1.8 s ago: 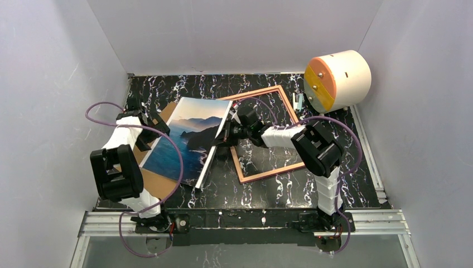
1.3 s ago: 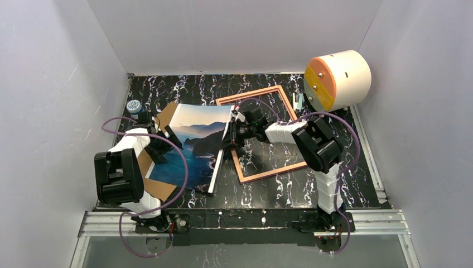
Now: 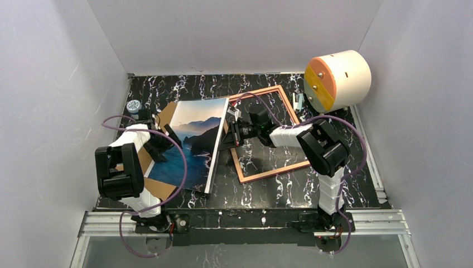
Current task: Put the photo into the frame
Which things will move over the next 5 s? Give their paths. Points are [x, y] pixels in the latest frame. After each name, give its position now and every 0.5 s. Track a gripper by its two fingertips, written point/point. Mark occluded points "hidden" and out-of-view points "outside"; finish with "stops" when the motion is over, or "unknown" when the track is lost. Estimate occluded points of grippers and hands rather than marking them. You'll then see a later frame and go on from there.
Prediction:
seascape photo: [190, 142] [191, 136] [184, 141] [178, 145] stops
clear plastic pane: [192, 144] [194, 138] [218, 134] [229, 143] [228, 144] [225, 143] [224, 142] [222, 140] [230, 125] [254, 109] [282, 99]
robot's left gripper: [169, 159]/[181, 147] [157, 140]/[172, 126] [157, 134]/[172, 121] [168, 152]/[182, 139] [169, 151]/[182, 137] [169, 152]/[181, 137] [169, 152]/[181, 137] [169, 151]/[182, 137] [168, 140]/[182, 127] [190, 132]/[206, 122] [221, 147]/[236, 143]
robot's right gripper: [217, 149]/[218, 149] [217, 138]/[217, 138] [231, 134]/[231, 135] [256, 150]/[256, 150] [251, 140]/[257, 146] [248, 136]/[254, 142] [249, 144]/[256, 150] [242, 141]/[243, 143] [244, 130]/[244, 130] [276, 115]/[276, 115] [300, 104]/[300, 104]

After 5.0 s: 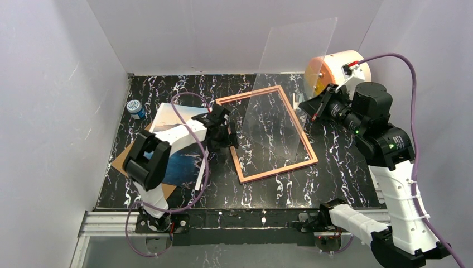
clear plastic pane: [285, 98] [288, 109] [278, 116] [270, 122] [263, 128] [257, 135] [254, 136] stops
wooden picture frame: [264, 132] [264, 132] [261, 140] [260, 144] [259, 146] stops
robot's left gripper: [222, 150]/[237, 146] [225, 147]/[233, 146] [225, 147]/[228, 147] [217, 151]/[223, 152] [213, 137]/[223, 137] [218, 143]/[224, 142] [219, 147]/[222, 146] stops
robot's right gripper: [301, 103]/[301, 103] [300, 111]/[300, 111] [290, 113]/[290, 113] [279, 119]/[279, 119] [279, 118]/[279, 118] [272, 122]/[272, 122] [270, 124]/[270, 124] stops

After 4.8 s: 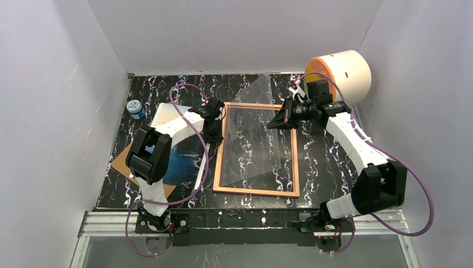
clear plastic pane: [251, 136] [250, 136] [249, 135] [250, 136] [254, 139] [255, 142] [255, 145] [256, 147] stops
robot's right gripper: [267, 126]/[267, 126] [266, 125]/[266, 125] [265, 125]/[265, 125] [268, 132]/[268, 132] [267, 133]/[271, 137] [266, 139]/[272, 144] [267, 147]/[271, 149] [267, 145]/[276, 152] [282, 145]/[294, 151] [276, 145]/[285, 150] [282, 156]/[292, 161]

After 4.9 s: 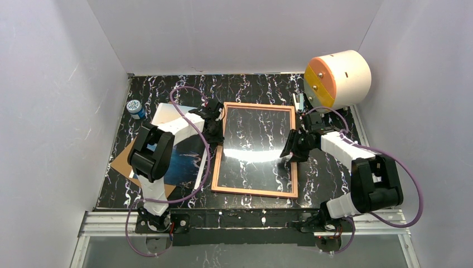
seascape photo: [177, 144] [177, 144] [177, 144] [177, 144] [177, 144] [177, 144] [177, 144] [177, 143] [179, 141] [198, 151] [211, 162]
robot's left gripper: [221, 145]/[223, 144] [219, 147]/[225, 146] [199, 133]/[215, 129] [174, 156]/[185, 151] [174, 164]/[179, 161] [175, 166]/[180, 162] [176, 166]/[180, 162] [176, 167]/[180, 163] [169, 143]/[183, 135] [187, 143]/[206, 136] [214, 149]/[234, 146]
robot's right gripper: [281, 156]/[290, 160] [284, 146]/[295, 150] [270, 127]/[279, 132] [209, 159]/[220, 162] [199, 169]/[210, 172] [193, 166]/[204, 170] [189, 166]/[198, 170] [194, 168]/[195, 169] [196, 162]/[196, 162] [219, 176]/[219, 176] [236, 188]/[237, 188]

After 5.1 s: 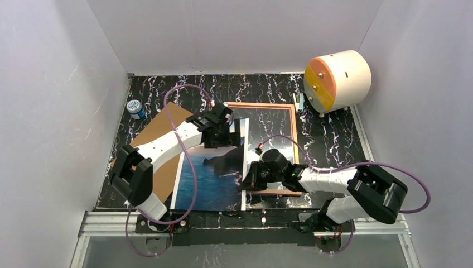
seascape photo: [214, 164] [214, 166] [214, 165] [214, 164] [217, 146] [232, 109] [255, 105] [255, 132] [254, 143] [259, 145] [261, 147]
robot's left gripper: [219, 147]/[240, 144] [232, 147]/[253, 147] [236, 151]/[244, 151] [241, 147]/[241, 147] [236, 125]/[236, 125] [235, 97]/[235, 97] [251, 89]/[251, 89] [229, 118]/[229, 118] [235, 123]/[235, 123] [240, 126]/[240, 126] [237, 131]/[242, 128]
robot's right gripper: [238, 188]/[239, 188] [240, 185]/[240, 185] [240, 182]/[240, 183] [239, 182]/[243, 183] [241, 166]/[252, 167] [269, 130]/[288, 137] [306, 137]/[322, 148] [309, 147]/[324, 159] [307, 152]/[322, 163] [304, 154]/[319, 165] [303, 154]/[317, 166]

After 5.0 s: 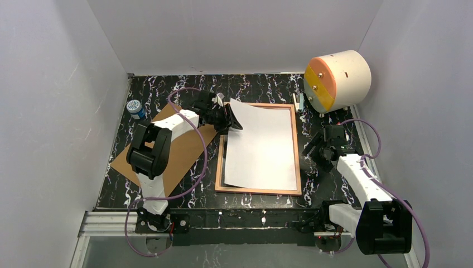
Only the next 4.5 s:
robot's left gripper: [237, 132]/[242, 128] [225, 131]/[239, 124] [203, 121]/[221, 118] [163, 110]/[182, 106] [141, 128]/[158, 120] [137, 132]/[153, 122] [140, 130]/[153, 121] [142, 132]/[153, 123] [140, 136]/[152, 128] [141, 137]/[152, 129]
robot's right gripper: [303, 154]/[317, 166] [303, 153]/[317, 165] [301, 144]/[314, 154] [259, 146]/[271, 154] [202, 152]/[215, 159] [193, 157]/[204, 163] [187, 151]/[200, 159] [187, 147]/[198, 157] stops

